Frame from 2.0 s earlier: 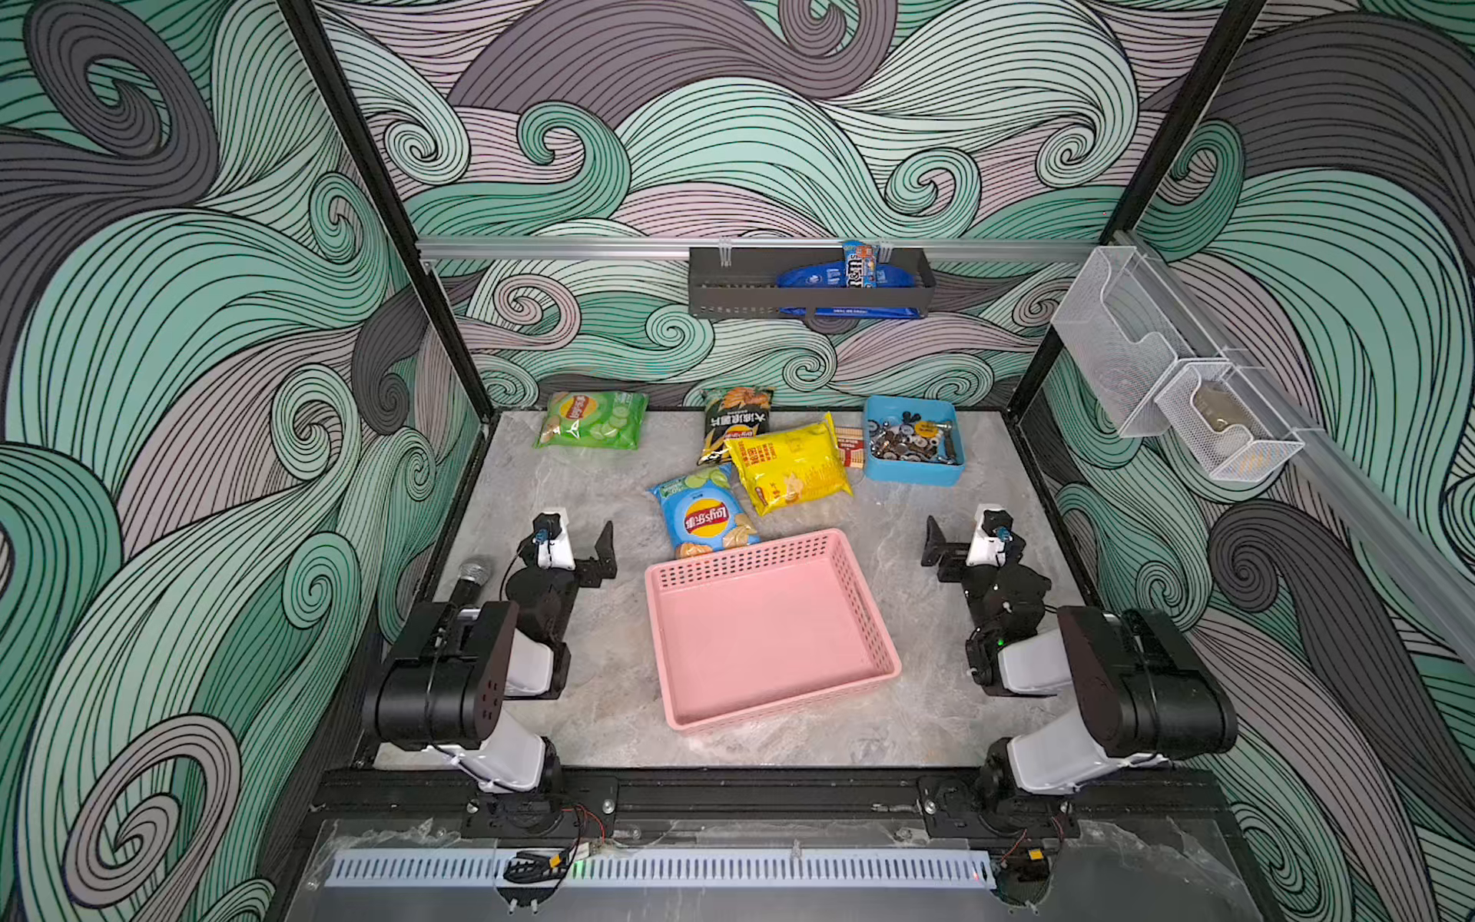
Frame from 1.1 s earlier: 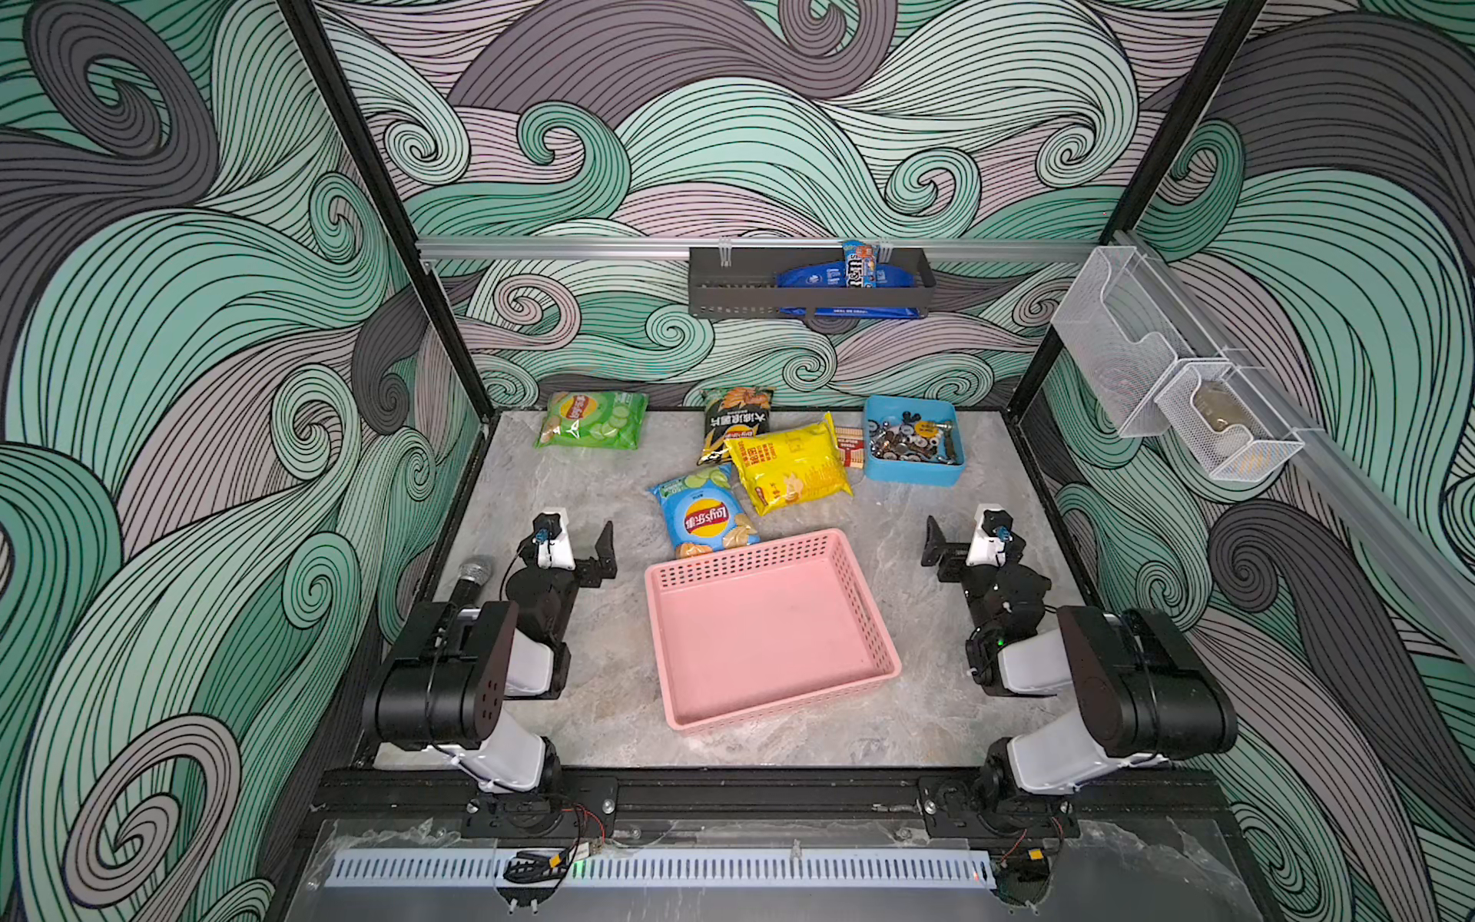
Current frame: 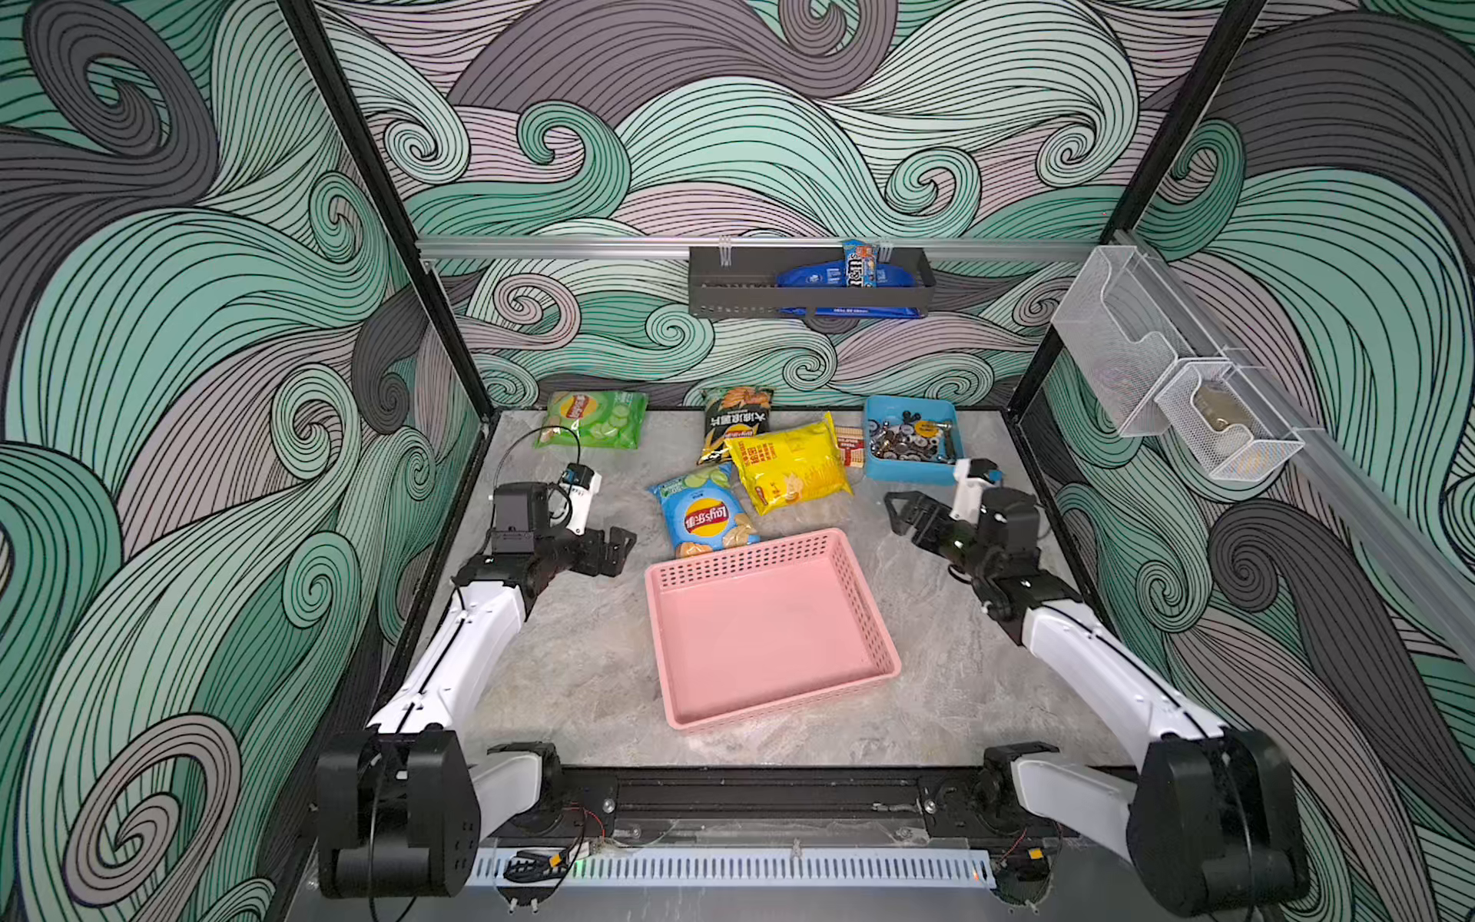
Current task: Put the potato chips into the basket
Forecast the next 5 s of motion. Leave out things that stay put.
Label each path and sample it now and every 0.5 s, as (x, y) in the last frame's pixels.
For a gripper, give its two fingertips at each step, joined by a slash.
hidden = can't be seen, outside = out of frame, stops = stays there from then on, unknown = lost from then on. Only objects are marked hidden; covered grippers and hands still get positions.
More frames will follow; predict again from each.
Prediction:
blue potato chip bag: (705, 512) (705, 512) (703, 512) (706, 511) (709, 505) (709, 492) (733, 584) (740, 633) (728, 640) stops
right gripper: (892, 528)/(887, 493) (756, 519)/(751, 493) (726, 528)/(721, 505) (727, 522)/(720, 508) (730, 507)/(725, 498) (728, 489)/(725, 483) (757, 582)/(755, 575) (765, 636)/(762, 627) (740, 649)/(735, 637) (756, 655)/(728, 620) (744, 664)/(728, 641)

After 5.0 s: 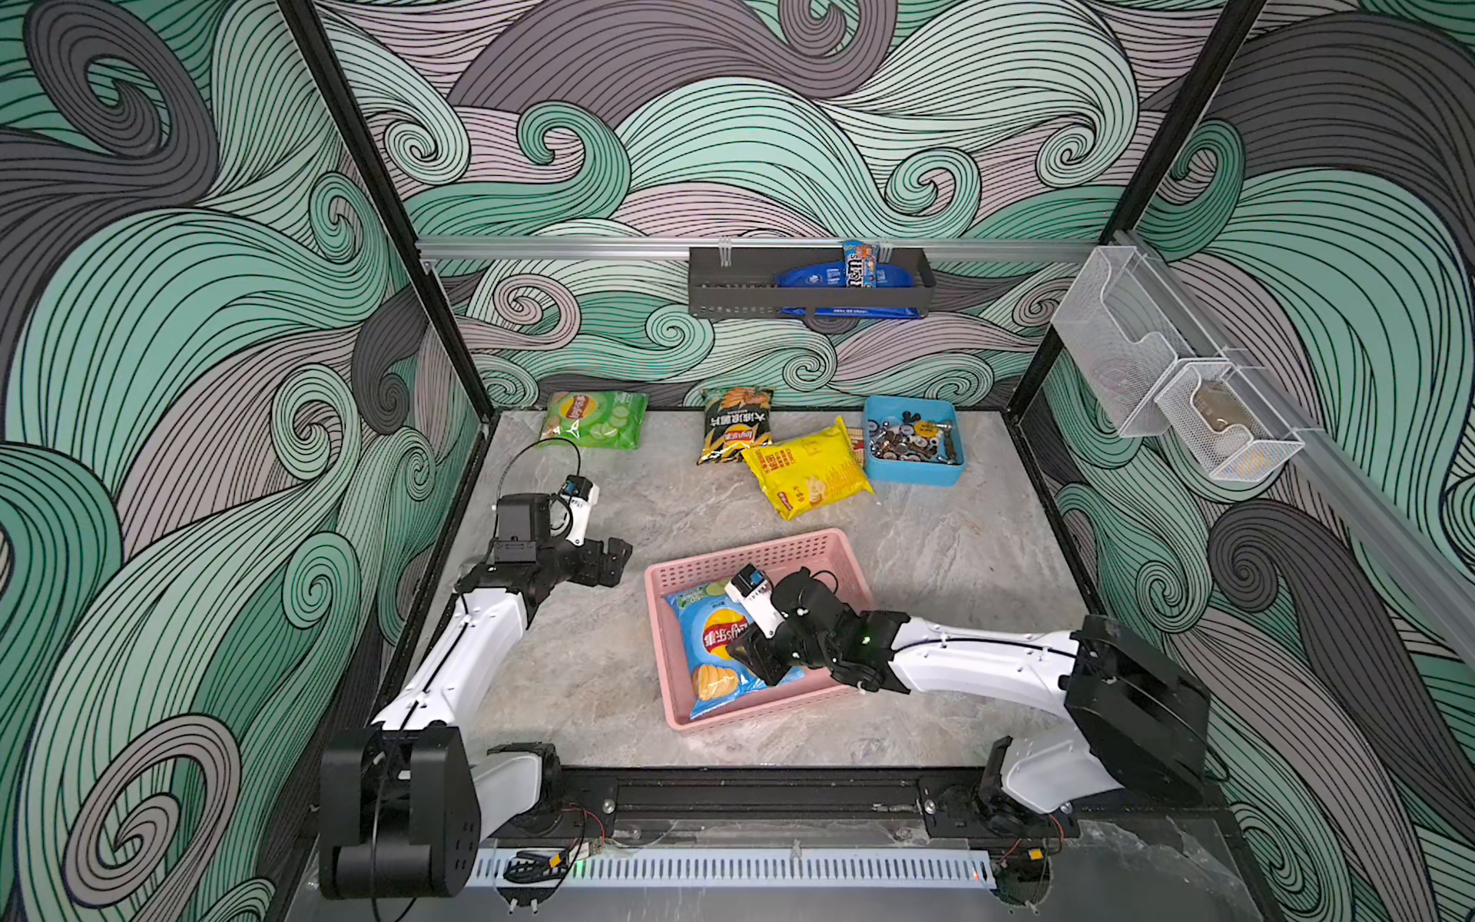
yellow potato chip bag: (807, 470) (807, 470) (807, 470) (807, 468) (809, 466) (803, 456) (776, 451) (761, 484) (784, 529) (822, 534) (819, 540)
right gripper: (744, 664)/(728, 641) (728, 680)/(721, 668) (772, 572)/(749, 539) (759, 524)/(756, 472) (767, 510)/(760, 468) (779, 487)/(774, 468) (785, 483)/(781, 472) (785, 504)/(783, 497) (805, 546)/(805, 537) (832, 543)/(837, 534) (826, 547)/(833, 538)

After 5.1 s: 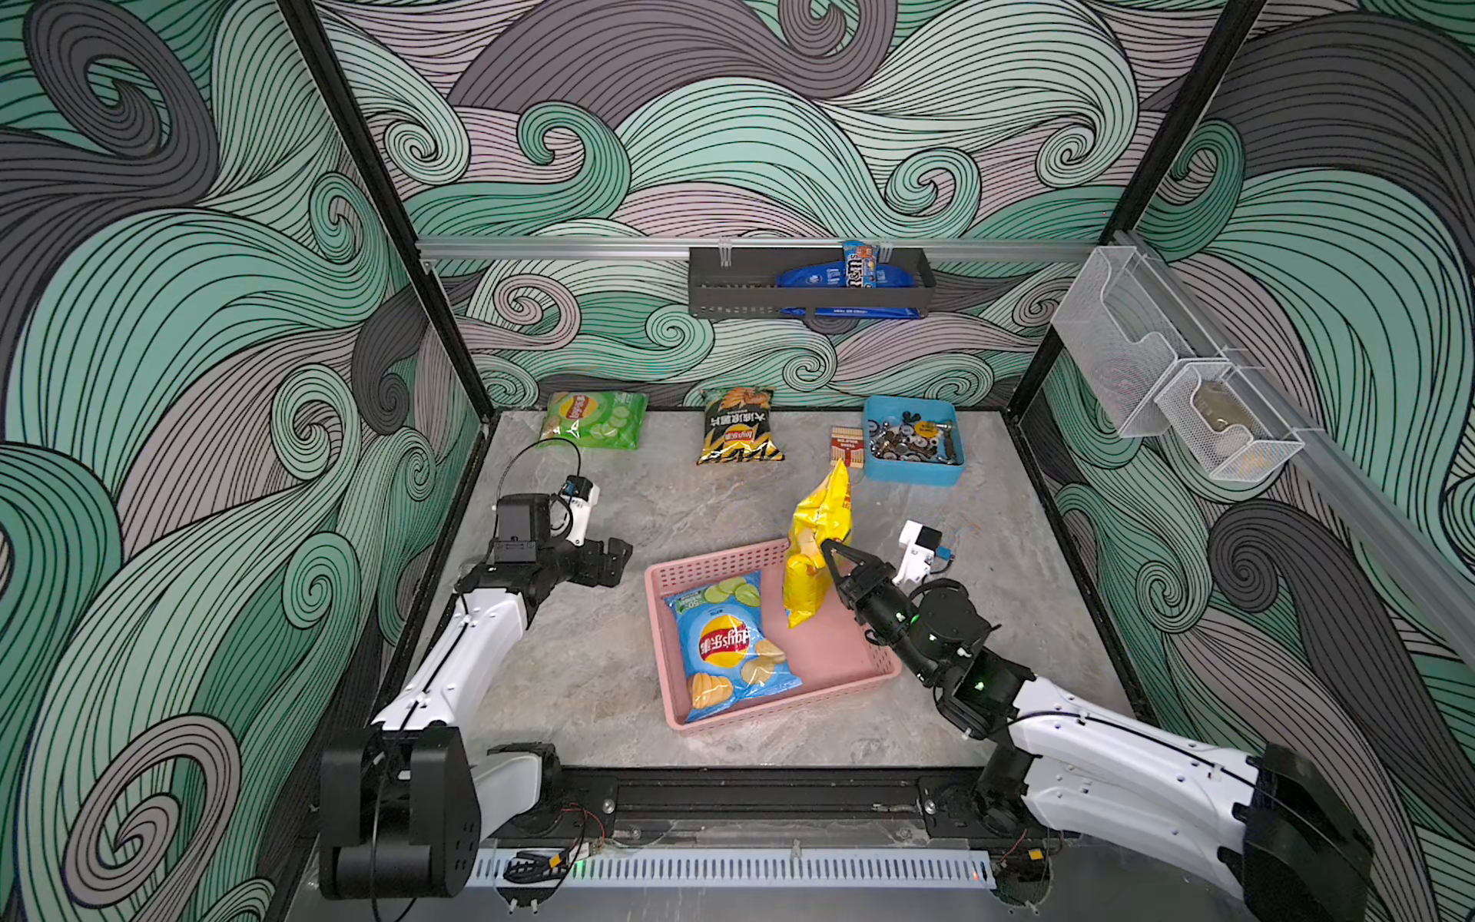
yellow potato chip bag: (816, 542) (774, 579) (777, 579) (781, 583) (785, 587) (785, 589) (784, 584) (784, 575) (786, 570) (793, 566) (802, 556)
left gripper: (622, 560)/(634, 546) (622, 560)/(634, 546) (643, 539)/(659, 521) (691, 556)/(708, 539) (739, 573)/(758, 557) (755, 576)/(774, 556) (764, 587)/(782, 574) (771, 598)/(784, 589) (776, 578)/(786, 573) (780, 567)/(795, 564) (795, 556)/(807, 556)
right gripper: (823, 549)/(830, 539) (814, 542)/(848, 549) (839, 530)/(876, 546) (857, 569)/(872, 554) (874, 608)/(867, 561) (878, 614)/(867, 561) (878, 605)/(867, 550) (878, 592)/(866, 534) (876, 588)/(863, 531) (883, 590)/(873, 532) (887, 599)/(878, 542)

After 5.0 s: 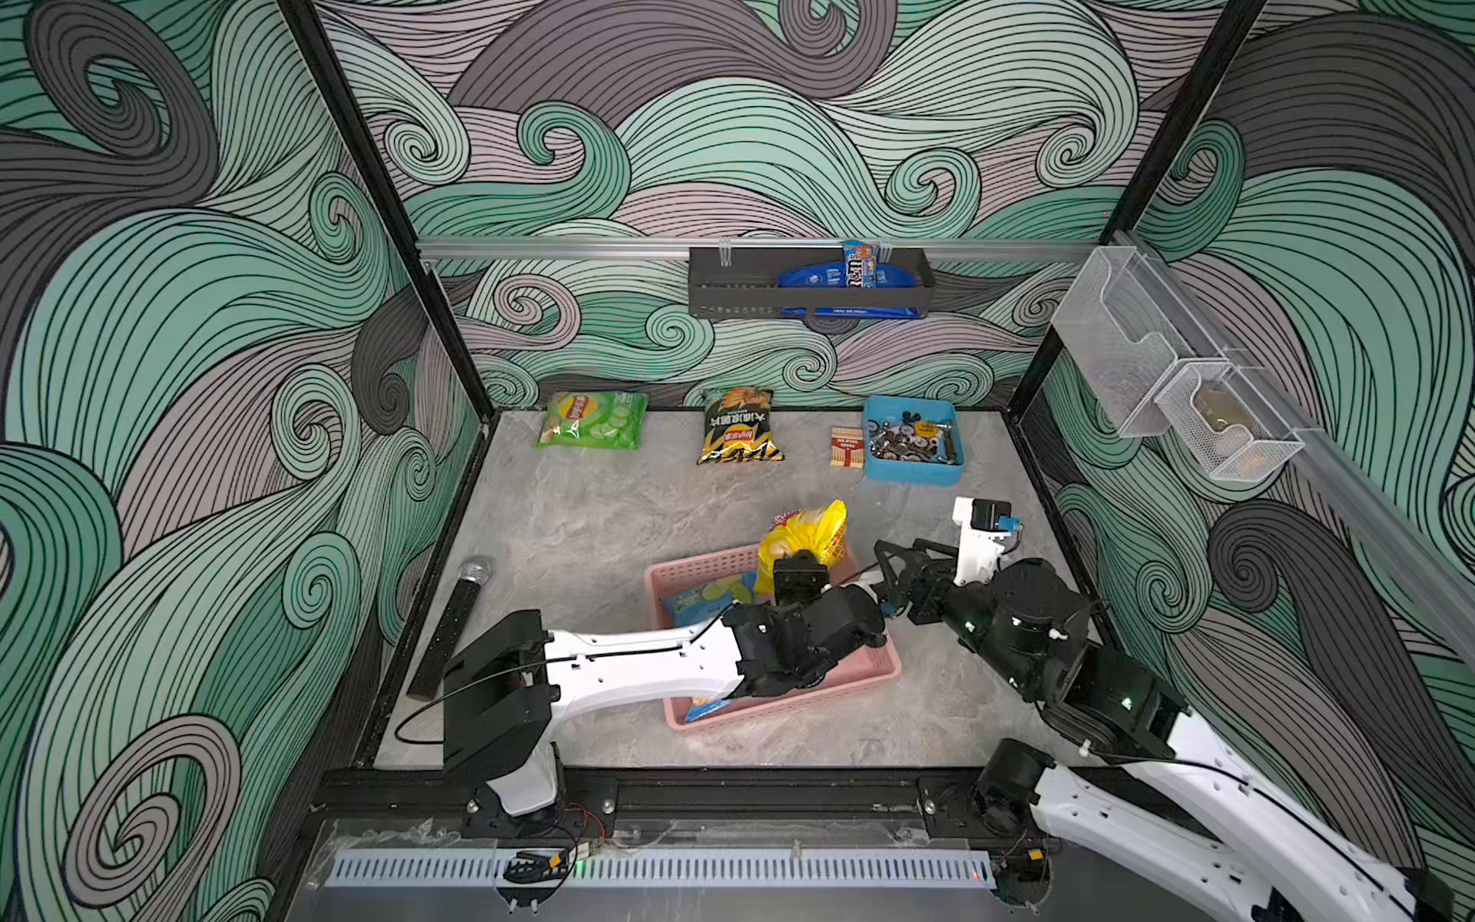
left gripper: (795, 556)/(807, 556) (805, 553)/(815, 553) (797, 557)/(807, 557) (791, 566)/(801, 566) (791, 578)/(800, 578) (785, 582)/(795, 582) (786, 581)/(795, 581) (793, 568)/(806, 567) (765, 565)/(784, 556) (694, 605)/(717, 581) (687, 617)/(710, 595)
right gripper: (887, 599)/(878, 542) (885, 613)/(874, 555) (883, 629)/(866, 573) (881, 639)/(859, 585) (877, 654)/(852, 604) (874, 659)/(846, 611) (873, 660)/(846, 611) (877, 632)/(850, 581) (835, 570)/(808, 523) (727, 525)/(709, 489) (714, 533)/(698, 498)

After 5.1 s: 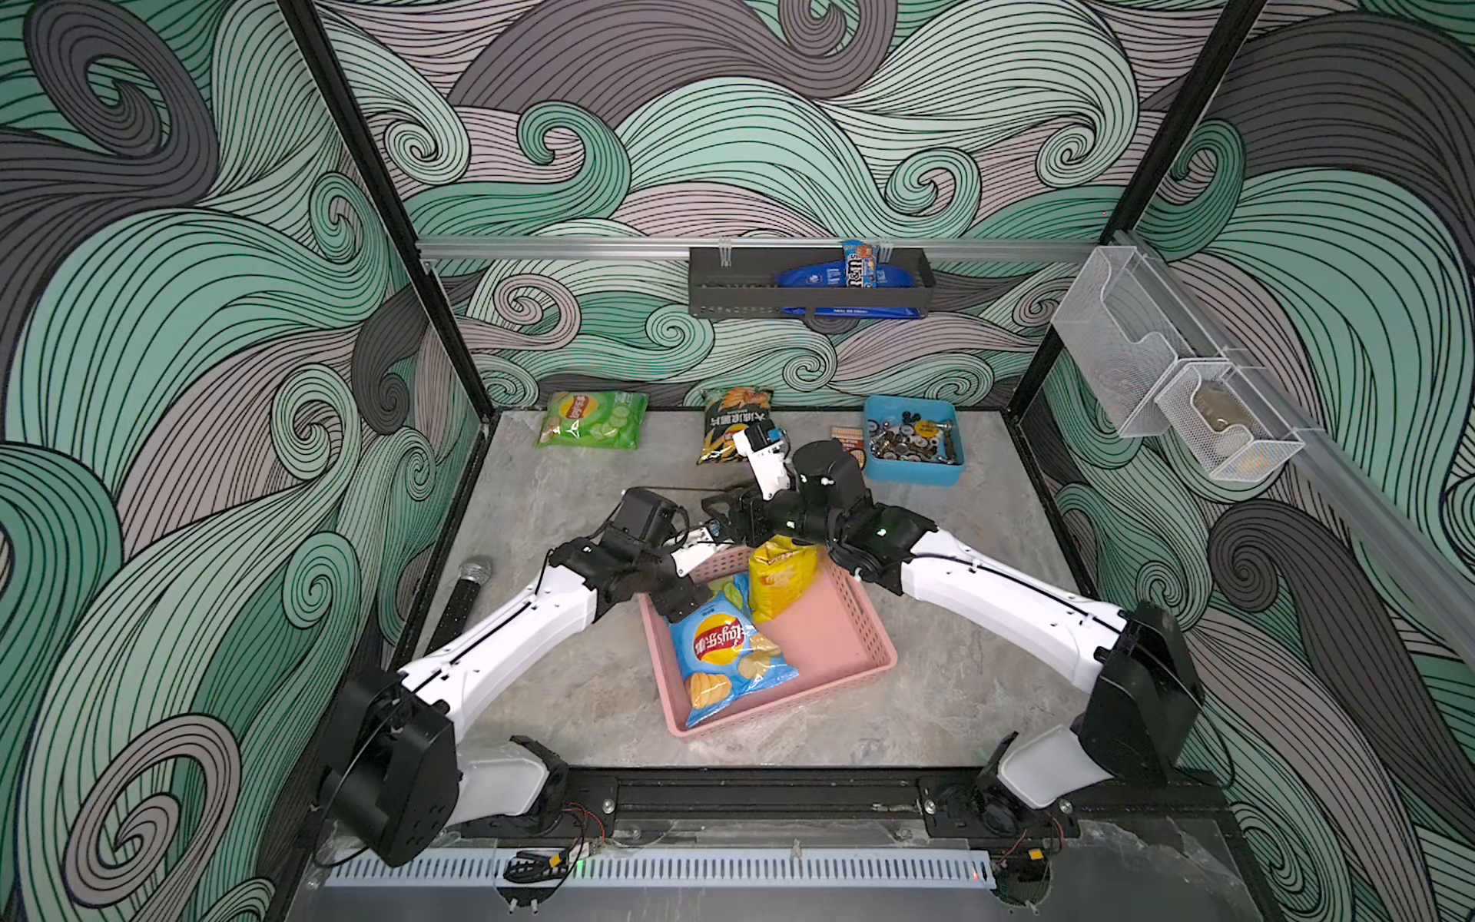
yellow potato chip bag: (784, 567) (784, 567) (784, 567) (784, 567) (785, 571) (798, 585) (818, 611) (818, 609) (814, 609) stops
left gripper: (689, 618)/(712, 597) (698, 608)/(724, 590) (673, 586)/(697, 562) (639, 573)/(662, 543) (625, 598)/(646, 565) (627, 602)/(650, 567) (627, 601)/(651, 566) (631, 594)/(656, 561) (639, 585)/(664, 554) (645, 590)/(671, 562) (650, 596)/(671, 573)
right gripper: (717, 537)/(701, 502) (724, 529)/(707, 498) (758, 522)/(761, 497) (786, 520)/(803, 501) (771, 533)/(766, 517) (788, 562)/(784, 549) (811, 602)/(806, 590) (825, 604)/(818, 592) (838, 620)/(831, 609) (840, 622)/(833, 611) (832, 635)/(826, 623)

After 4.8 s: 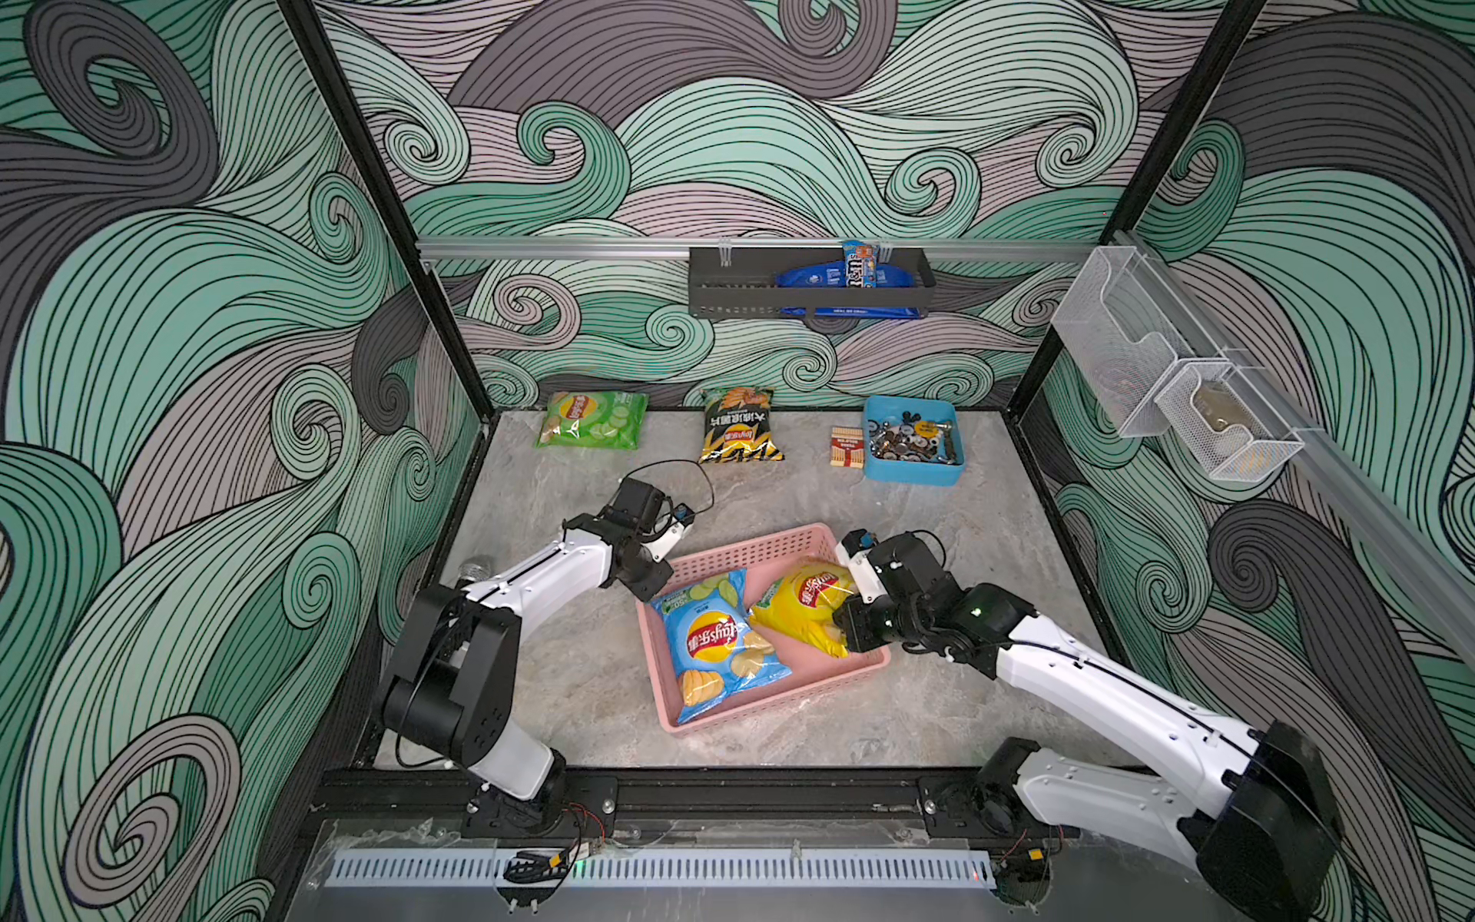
blue potato chip bag: (717, 643) (721, 634) (724, 627) (728, 618) stops
yellow potato chip bag: (807, 606) (804, 611) (802, 609) (816, 595) (822, 597) (825, 597) (838, 600) (843, 602) (840, 600) stops
pink plastic basket: (761, 625) (765, 615) (765, 611) (767, 602) stops
right gripper: (839, 622)/(832, 611) (823, 655)/(816, 641) (811, 659)/(804, 645) (802, 606)/(793, 590) (811, 600)/(804, 584) (816, 599)/(810, 582) (818, 582)/(812, 563) (825, 574)/(815, 549) (845, 596)/(838, 577) (844, 599)/(835, 581) (850, 585)/(844, 567)

